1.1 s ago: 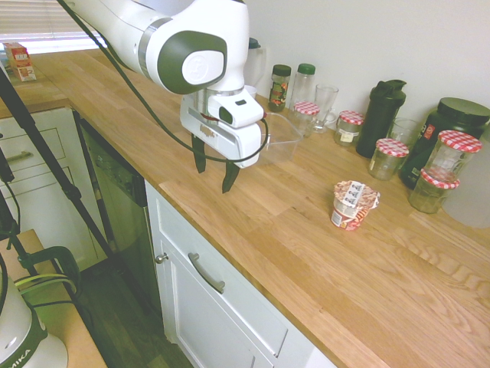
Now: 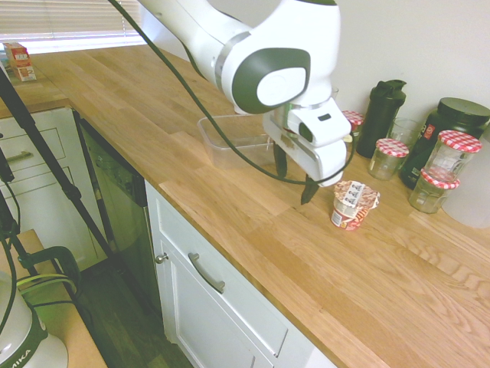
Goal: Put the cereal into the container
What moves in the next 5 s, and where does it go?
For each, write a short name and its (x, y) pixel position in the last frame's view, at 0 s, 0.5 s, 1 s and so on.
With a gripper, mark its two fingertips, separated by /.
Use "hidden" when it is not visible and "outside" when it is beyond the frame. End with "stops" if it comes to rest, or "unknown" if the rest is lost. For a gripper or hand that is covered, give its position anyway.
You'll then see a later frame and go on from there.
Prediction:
red and white cereal cup: (353, 205) (353, 205) (354, 205) (358, 203) (356, 201) (354, 187) (322, 147) (279, 126) (255, 123) (256, 135) (255, 134)
gripper: (305, 200)/(283, 176) (333, 220)/(310, 196) (356, 223)/(332, 200) (367, 218)/(342, 196) (367, 212)/(341, 192) (365, 200)/(344, 185) (337, 152)/(317, 143) (281, 126)/(264, 121) (263, 126)/(246, 122) (262, 137)/(245, 132) (262, 140)/(245, 134)

